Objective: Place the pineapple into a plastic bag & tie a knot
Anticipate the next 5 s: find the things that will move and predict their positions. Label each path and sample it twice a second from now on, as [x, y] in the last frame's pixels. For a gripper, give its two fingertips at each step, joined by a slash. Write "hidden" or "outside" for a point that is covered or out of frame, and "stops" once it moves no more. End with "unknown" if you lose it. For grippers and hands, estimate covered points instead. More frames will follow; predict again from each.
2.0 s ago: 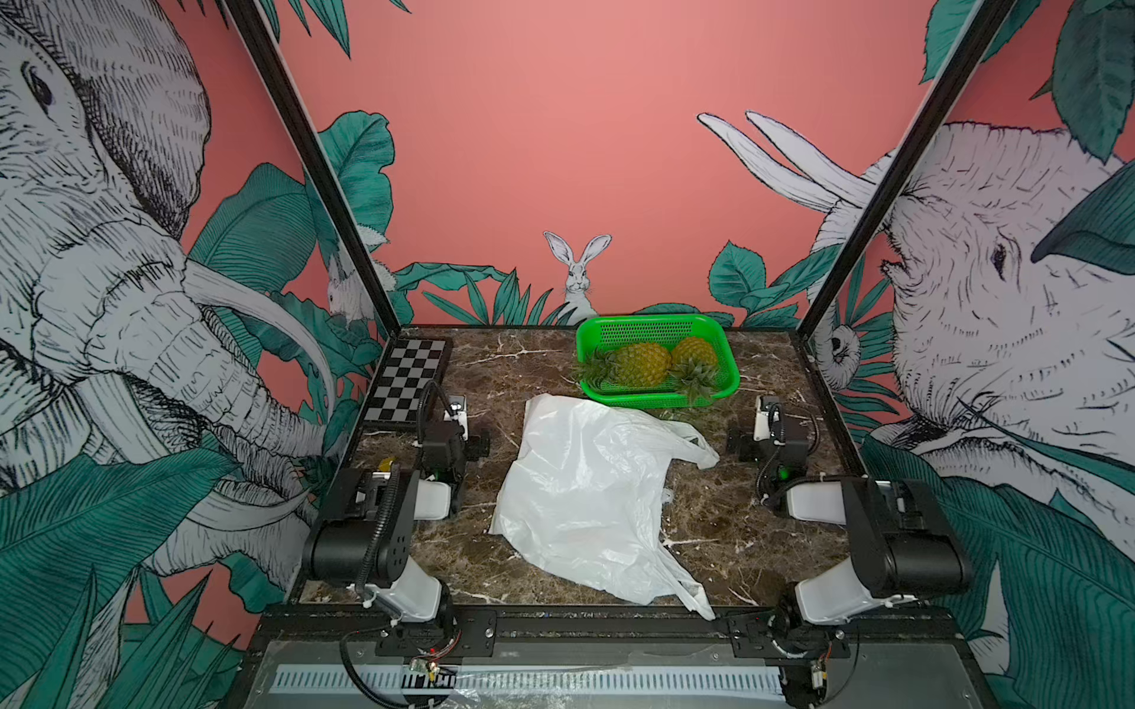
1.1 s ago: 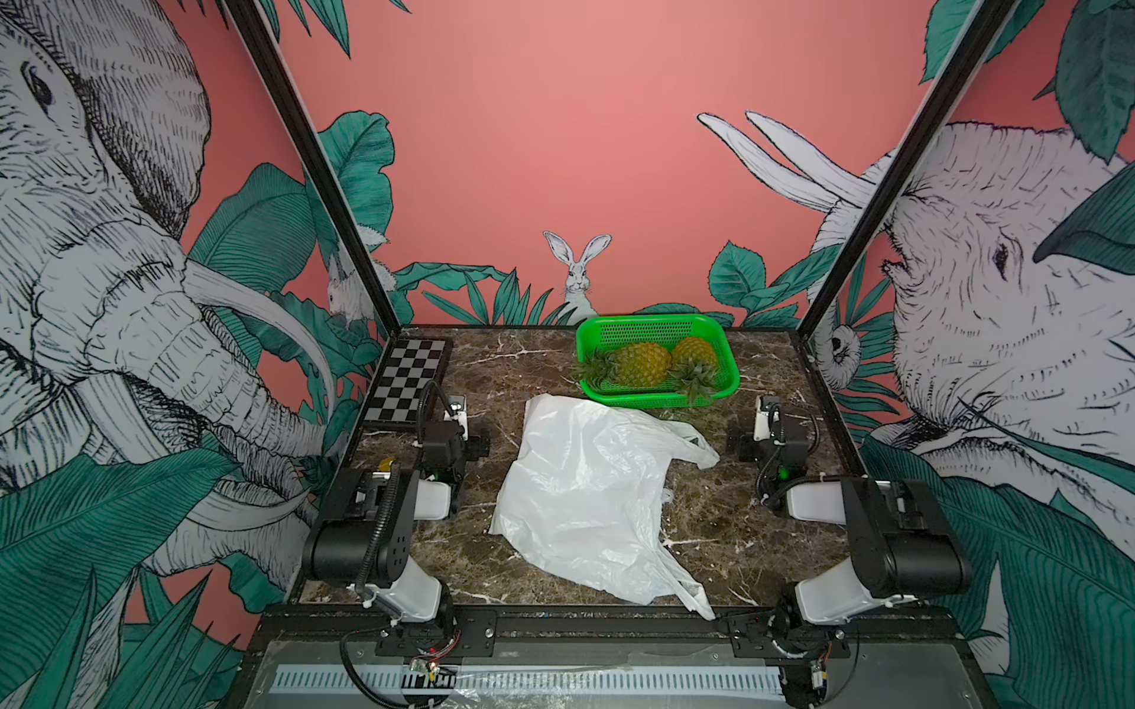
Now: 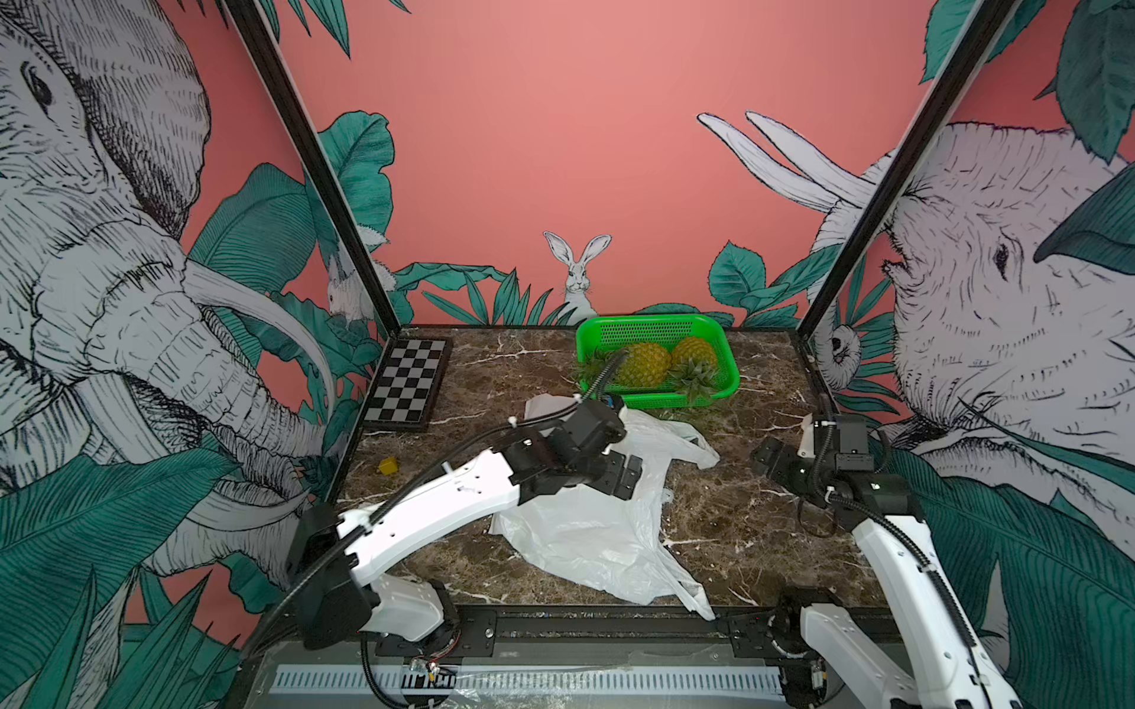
white plastic bag: [594, 498] [594, 498] [605, 496] [572, 482] [527, 482] [524, 484] [527, 483] [530, 482] [551, 480] stops
pineapple: [693, 367] [693, 367] [693, 367] [693, 367] [693, 367] [696, 365] [707, 358] [718, 351] [727, 367] [695, 484] [633, 482]
robot's left gripper: [593, 454]/[638, 472] [626, 482]/[667, 510] [644, 492]/[649, 496] [571, 460]/[572, 461] [535, 453]/[535, 453] [552, 461]/[553, 461] [553, 460]/[554, 460] [562, 461]/[563, 461] [577, 460]/[578, 460] [583, 460]/[583, 460] [589, 461]/[590, 461]
robot's right gripper: [755, 455]/[796, 477] [762, 474]/[808, 500] [766, 476]/[813, 502] [728, 474]/[773, 486] [693, 368]/[740, 377] [676, 379]/[718, 388] [691, 386]/[699, 387] [725, 364]/[731, 365] [755, 400]/[762, 400] [738, 502]/[743, 501] [658, 498]/[662, 499]

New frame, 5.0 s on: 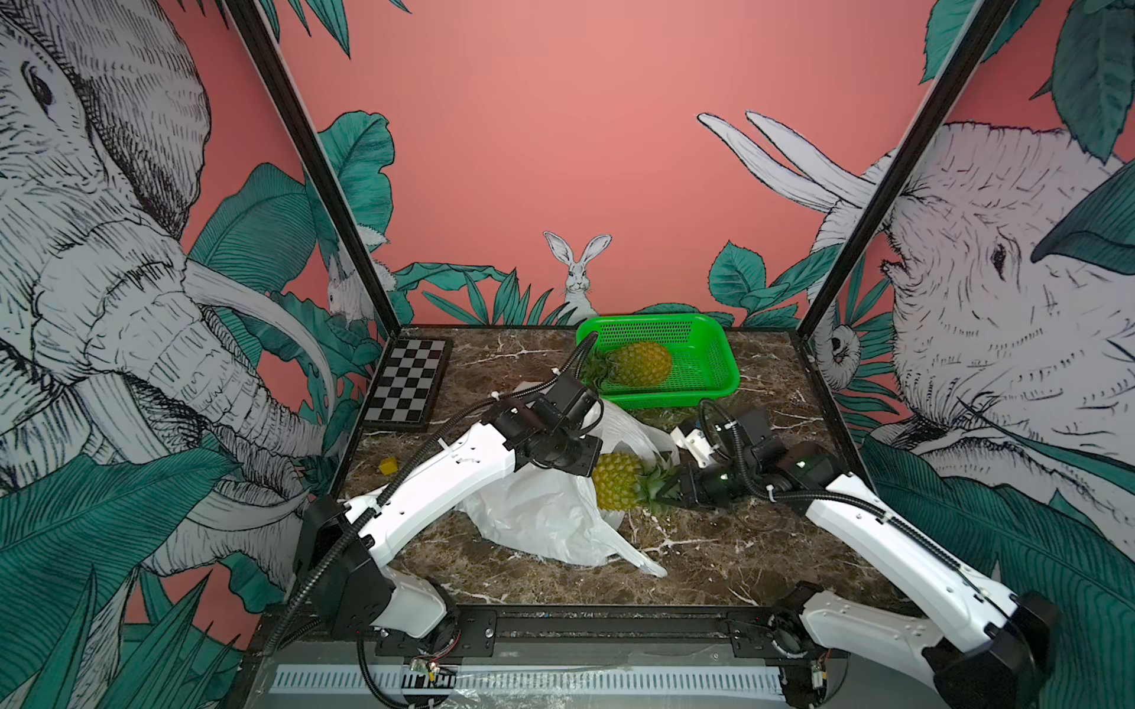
white plastic bag: [557, 482] [555, 486] [560, 487] [577, 490] [586, 491] [589, 491] stops
pineapple: [633, 482] [596, 489] [594, 496] [616, 500] [628, 502] [635, 503] stops
robot's right gripper: [658, 498]/[662, 499] [621, 515]/[624, 514] [602, 532]/[604, 528] [618, 535]/[635, 502] [646, 509]/[675, 483] [656, 521]/[693, 503] [637, 417]/[679, 421] [604, 354]/[634, 389] [600, 350]/[618, 387] [592, 345]/[605, 382] [600, 366]/[603, 375]

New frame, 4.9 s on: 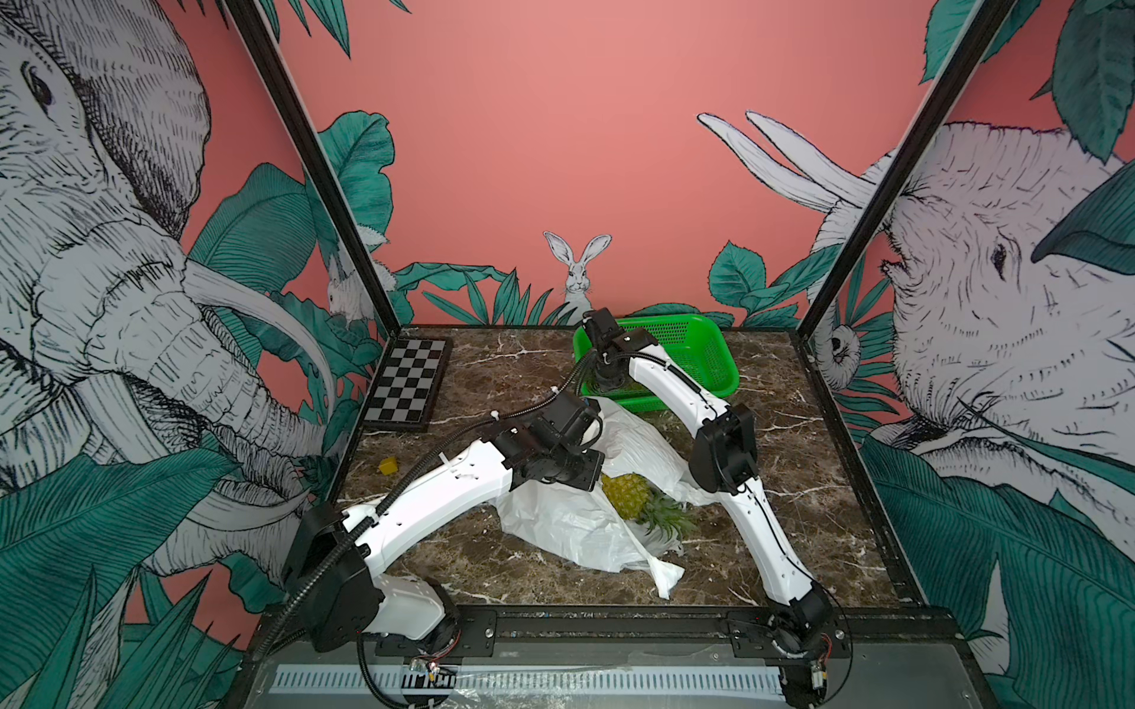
white plastic bag: [594, 493] [598, 489] [599, 489] [593, 491] [592, 493] [587, 498] [576, 497] [574, 482] [572, 480] stops
pineapple: [640, 503] [640, 502] [642, 500] [642, 500] [640, 498] [633, 495] hidden hidden [599, 468] stops
pineapple: [626, 365] [644, 362] [689, 358] [724, 470] [694, 527] [653, 537] [617, 533] [584, 526] [571, 515] stops
robot's left gripper: [594, 473]/[595, 473] [594, 468]/[595, 468] [598, 463]/[598, 463] [603, 464]/[604, 465] [605, 465]/[606, 465] [605, 472]/[606, 473] [600, 485]/[600, 486] [576, 481]/[576, 481] [578, 488]/[579, 489] [577, 500]/[578, 501] [556, 488]/[587, 498]
robot's right gripper: [600, 367]/[603, 377] [616, 367]/[624, 380] [661, 374]/[675, 382] [741, 522]/[754, 509] [720, 572]/[731, 556] [673, 578]/[683, 563] [617, 559]/[626, 545] [583, 546]/[593, 535] [564, 524]/[594, 502] [636, 531]/[664, 506] [650, 520]/[687, 495]

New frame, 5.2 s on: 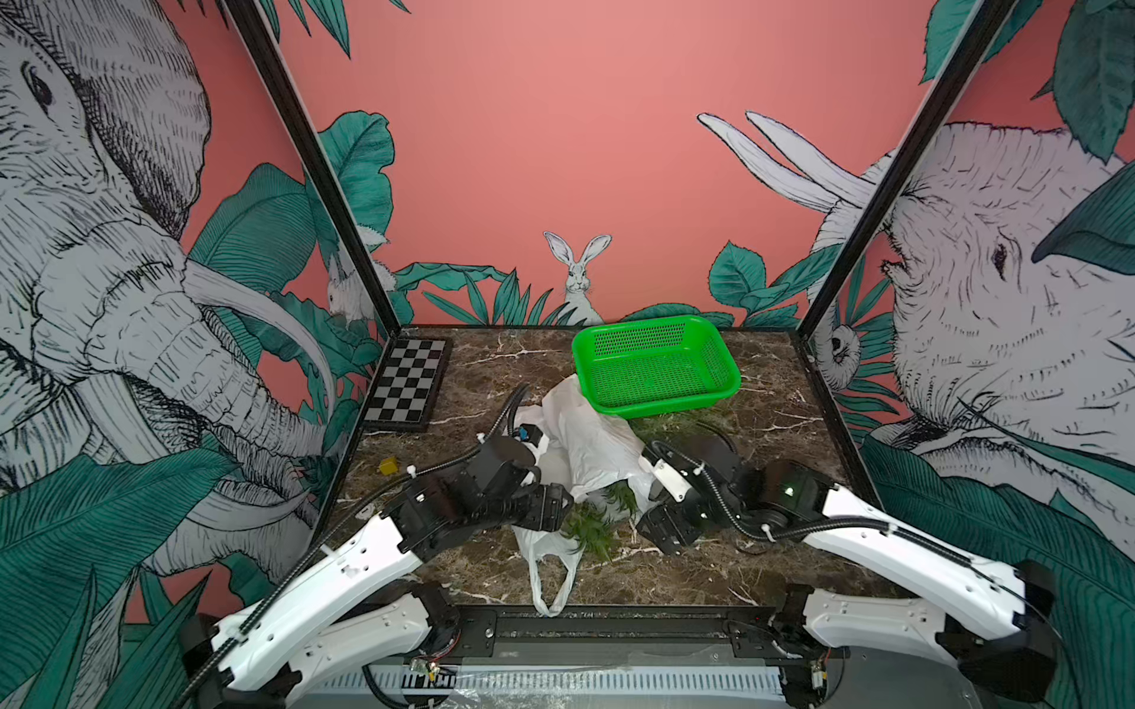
white plastic bag: [575, 471] [567, 471] [573, 470] [589, 470] [623, 474] [651, 444] stops
pineapple: [607, 471] [605, 473] [606, 475] [600, 479] [580, 467] [607, 438] stops
pineapple: [567, 510] [566, 509] [568, 508] [577, 507] [619, 489] [659, 448] stops
robot's left gripper: [537, 496]/[572, 503] [503, 586]/[548, 585] [542, 589]/[548, 589] [551, 528]/[552, 528] [560, 403]/[561, 402] [586, 411]/[586, 410] [590, 402]/[591, 402] [593, 400]/[594, 399] [591, 398]/[593, 398] [525, 392]/[564, 397] [584, 367]/[622, 415]
robot's right gripper: [640, 527]/[674, 496] [623, 513]/[651, 487] [627, 502]/[639, 492] [654, 463]/[654, 462] [667, 378]/[668, 378] [706, 412]/[706, 412] [724, 388]/[773, 376] [649, 447]/[668, 390] [595, 427]/[599, 408] [614, 400]/[615, 399] [611, 399]/[612, 398]

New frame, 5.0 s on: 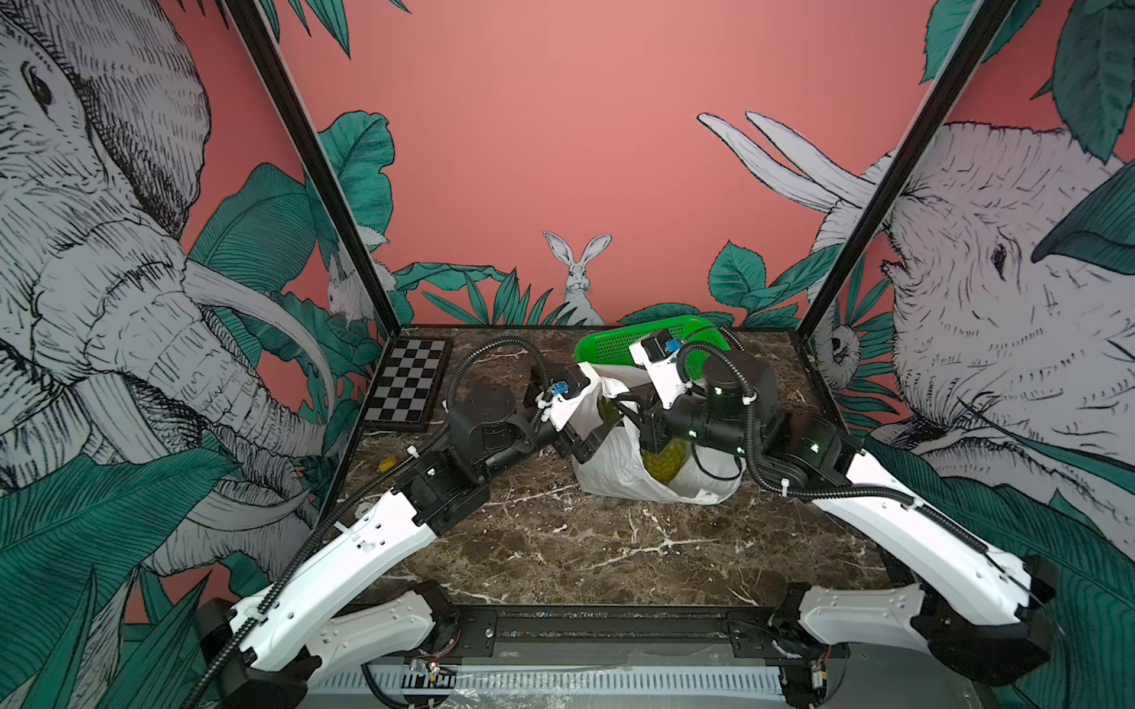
robot's left gripper: [584, 367]/[622, 415] [607, 377]/[640, 428] [622, 392]/[630, 403] [620, 396]/[621, 397] [618, 394]/[619, 395] [616, 395]/[617, 396] [620, 383]/[621, 384] stops
robot's right gripper: [611, 399]/[612, 398] [609, 392]/[610, 391] [604, 387]/[605, 387] [682, 402]/[712, 372] [756, 445]/[782, 397] [751, 418]/[752, 417] [674, 387]/[675, 386] [706, 410]/[726, 380] [759, 439]/[770, 383] [732, 413]/[732, 363] [706, 393]/[705, 360]

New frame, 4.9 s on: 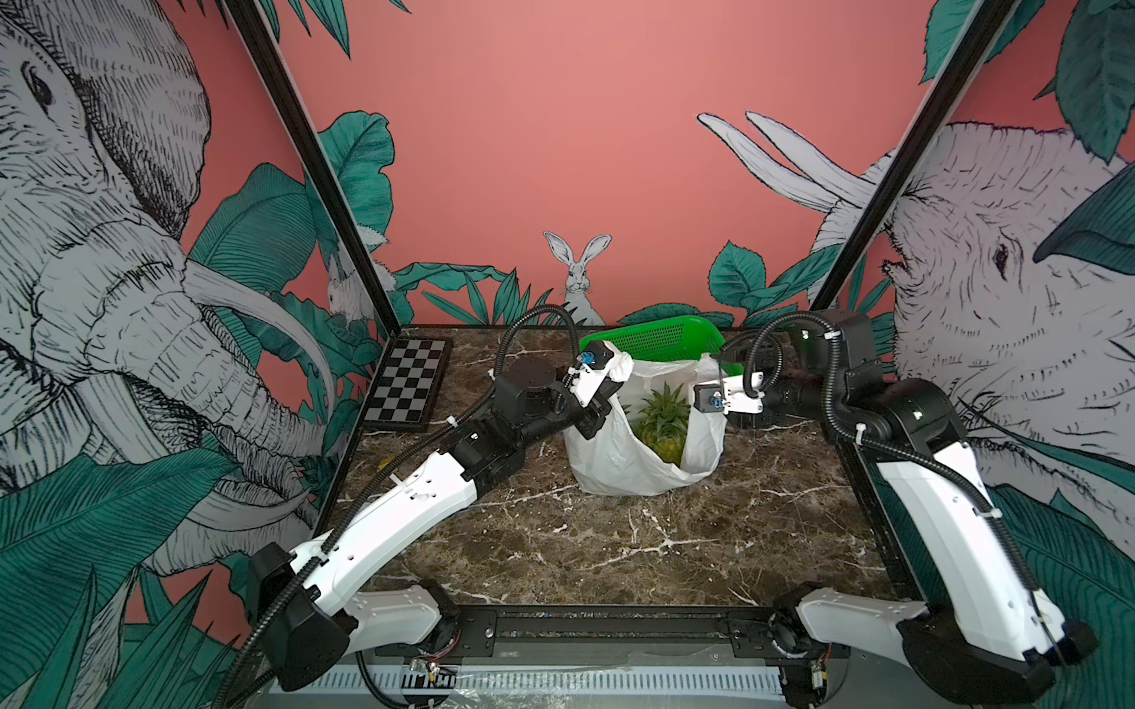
robot's left gripper: [620, 381]/[621, 381] [622, 381]/[622, 382] [644, 381]/[645, 381] [649, 388]/[651, 393] [651, 385]/[661, 410] [655, 396]/[655, 396] [656, 391]/[657, 392] [658, 394]/[658, 395] [653, 391]/[657, 400] [617, 369]/[648, 421] [656, 382]/[681, 432]
robot's right gripper: [713, 399]/[712, 359] [688, 377]/[688, 376] [657, 394]/[657, 392] [638, 389]/[638, 387] [636, 388]/[636, 387] [632, 392]/[636, 366] [683, 360]/[701, 346] [635, 368]/[653, 368] [641, 372]/[642, 372] stops

